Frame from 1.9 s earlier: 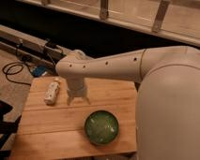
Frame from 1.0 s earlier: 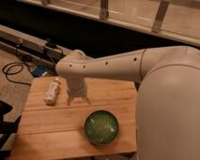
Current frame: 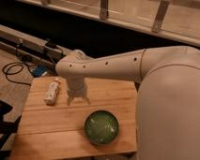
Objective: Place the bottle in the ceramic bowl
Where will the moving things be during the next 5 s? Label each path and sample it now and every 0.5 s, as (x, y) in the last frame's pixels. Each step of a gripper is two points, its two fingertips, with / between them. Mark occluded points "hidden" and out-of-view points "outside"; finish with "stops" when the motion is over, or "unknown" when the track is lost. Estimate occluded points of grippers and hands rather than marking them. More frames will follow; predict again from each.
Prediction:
robot's right gripper: (70, 105)/(90, 103) (70, 105)/(90, 102) (57, 94)/(76, 91) (40, 87)/(59, 84) (41, 87)/(60, 85) (44, 88)/(63, 87) (38, 90)/(57, 89) (35, 93)/(53, 92) (39, 96)/(57, 94) (39, 96)/(57, 94) (43, 94)/(60, 94)

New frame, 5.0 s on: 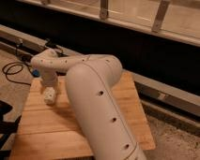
small white bottle: (52, 92) (52, 92) (52, 92) (52, 92) (52, 93) (53, 88) (62, 90) (74, 99) (82, 107) (85, 108) (88, 105)
robot's right gripper: (43, 94)/(60, 94) (42, 94)/(59, 94) (42, 95)/(58, 95) (44, 99)/(59, 99) (49, 101)/(54, 101) (53, 97)/(54, 97) (61, 96)/(63, 96) (76, 108)/(77, 108) (83, 115)/(84, 116) (83, 116)/(85, 116) (85, 112)/(86, 113)

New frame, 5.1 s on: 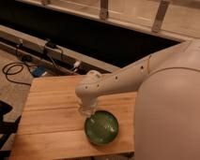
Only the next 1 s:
small white bottle: (89, 105) (94, 110) (99, 115)
robot's right gripper: (86, 112)/(88, 112) (95, 116)/(96, 116) (99, 122)/(101, 123)

